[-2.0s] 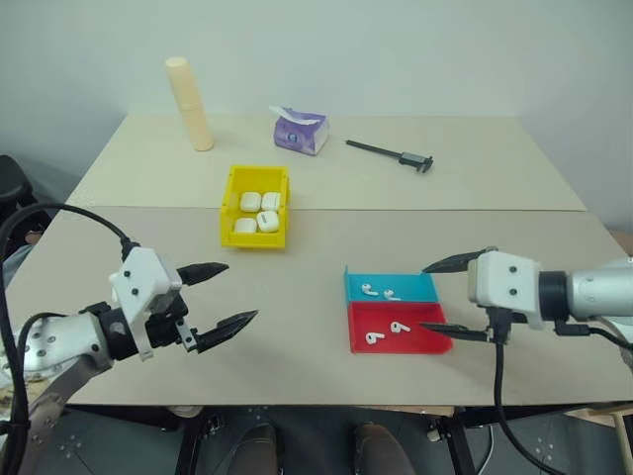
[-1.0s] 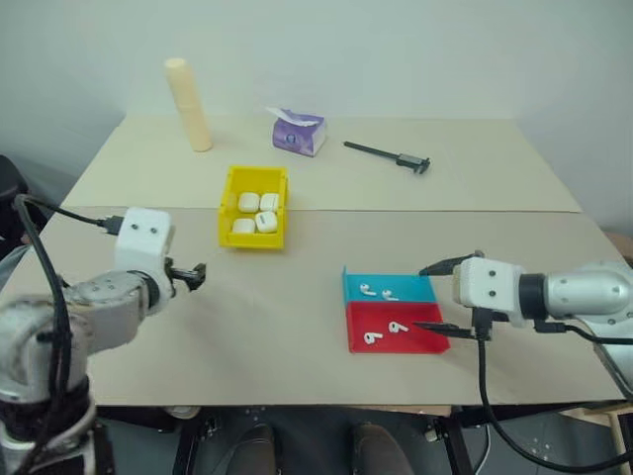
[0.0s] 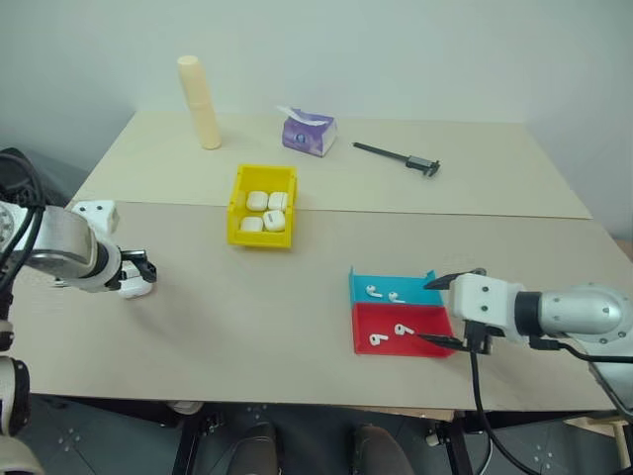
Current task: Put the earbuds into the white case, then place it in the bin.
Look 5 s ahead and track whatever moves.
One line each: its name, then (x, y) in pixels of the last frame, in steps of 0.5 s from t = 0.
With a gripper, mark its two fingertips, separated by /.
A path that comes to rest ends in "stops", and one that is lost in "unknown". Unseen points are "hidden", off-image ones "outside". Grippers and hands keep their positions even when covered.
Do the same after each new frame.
white earbud charging case: (133, 282) (133, 282) (133, 282) (133, 282) (133, 282) (156, 259) (179, 236) (277, 237) (289, 291) (290, 300) (290, 301)
left gripper: (121, 276)/(155, 276) (115, 279)/(147, 284) (114, 280)/(149, 284) (118, 282)/(153, 284) (121, 283)/(156, 283) (147, 258)/(178, 268) (173, 234)/(200, 253) (263, 227)/(295, 256) (280, 276)/(309, 310) (281, 284)/(308, 318) (281, 285)/(307, 318)
right gripper: (422, 287)/(415, 334) (425, 286)/(418, 333) (429, 287)/(421, 333) (432, 284)/(423, 331) (433, 289)/(425, 335) (442, 277)/(434, 325) (451, 264)/(442, 314) (427, 274)/(431, 326) (410, 306)/(407, 345) (400, 311)/(398, 341) (398, 315)/(397, 338)

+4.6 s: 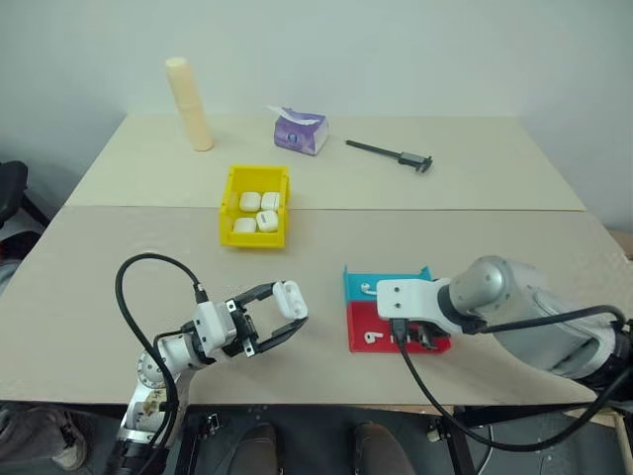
white earbud charging case: (290, 301) (290, 301) (290, 301) (291, 300) (300, 292) (312, 283) (315, 283) (315, 283) (317, 283) (303, 294) (273, 313)
white earbud: hidden hidden hidden hidden hidden (371, 208) (336, 244) (324, 260) (323, 267) (308, 281) (276, 301)
left gripper: (281, 285)/(308, 318) (281, 285)/(307, 318) (281, 285)/(307, 318) (282, 284)/(308, 317) (292, 277)/(320, 314) (303, 267)/(335, 312) (305, 266)/(337, 314) (305, 265)/(338, 313) (307, 265)/(340, 313) (294, 277)/(323, 321) (266, 298)/(290, 334)
right gripper: (399, 312)/(398, 340) (398, 316)/(397, 338) (396, 319)/(395, 335) (396, 323)/(395, 333) (393, 267)/(390, 281) (364, 200)/(361, 220) (329, 234)/(327, 255) (318, 250)/(317, 271) (319, 246)/(317, 279) (339, 235)/(338, 281) (369, 242)/(373, 273)

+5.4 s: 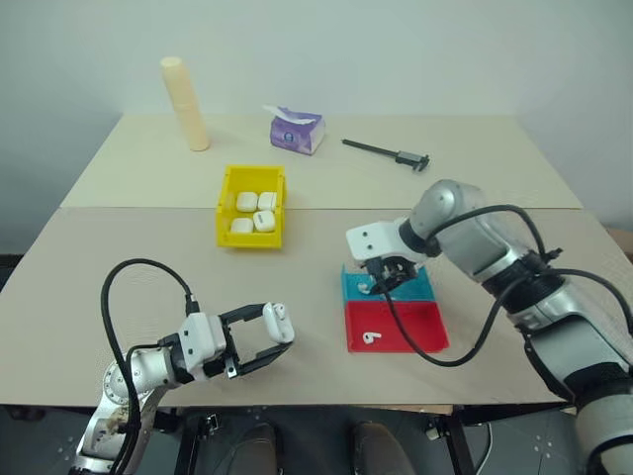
white earbud charging case: (278, 323) (280, 320) (280, 319) (280, 319) (280, 319) (283, 322) (292, 298) (330, 272) stops
white earbud: (280, 311) (281, 308) (281, 307) (282, 307) (282, 307) (285, 310) (294, 286) (334, 260) stops
white earbud: (366, 290) (366, 290) (366, 290) (366, 290) (366, 290) (366, 290) (371, 225) (373, 211) (351, 249) (338, 272) (336, 278)
left gripper: (271, 307)/(294, 342) (273, 305)/(296, 338) (273, 304)/(296, 338) (274, 303)/(296, 336) (274, 303)/(296, 336) (277, 306)/(298, 339) (283, 283)/(308, 318) (319, 256)/(348, 298) stops
right gripper: (364, 275)/(370, 294) (360, 280)/(368, 296) (360, 282)/(367, 295) (361, 284)/(365, 294) (362, 284)/(365, 294) (362, 284)/(365, 294) (372, 218)/(368, 233) (374, 204)/(362, 224) (353, 242)/(343, 260) (340, 264)/(331, 282) (354, 266)/(348, 294)

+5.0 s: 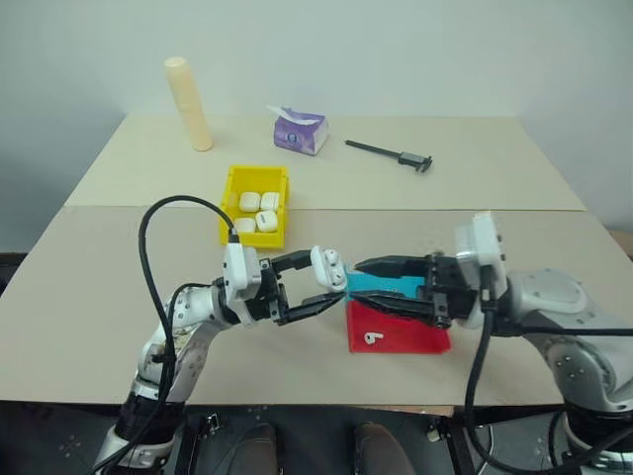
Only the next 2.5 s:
white earbud charging case: (328, 269) (350, 264) (353, 261) (348, 257) (282, 176) hidden
white earbud: (332, 257) hidden (356, 249) hidden hidden hidden
left gripper: (318, 255)/(346, 294) (342, 251)/(365, 286) (343, 247)/(364, 284) (339, 242)/(360, 278) (268, 174)/(297, 187) (247, 174)/(286, 175)
right gripper: (354, 266)/(348, 294) (333, 261)/(330, 266) (328, 276)/(325, 281) (337, 258)/(336, 263) (364, 244)/(362, 249) (372, 254)/(371, 258)

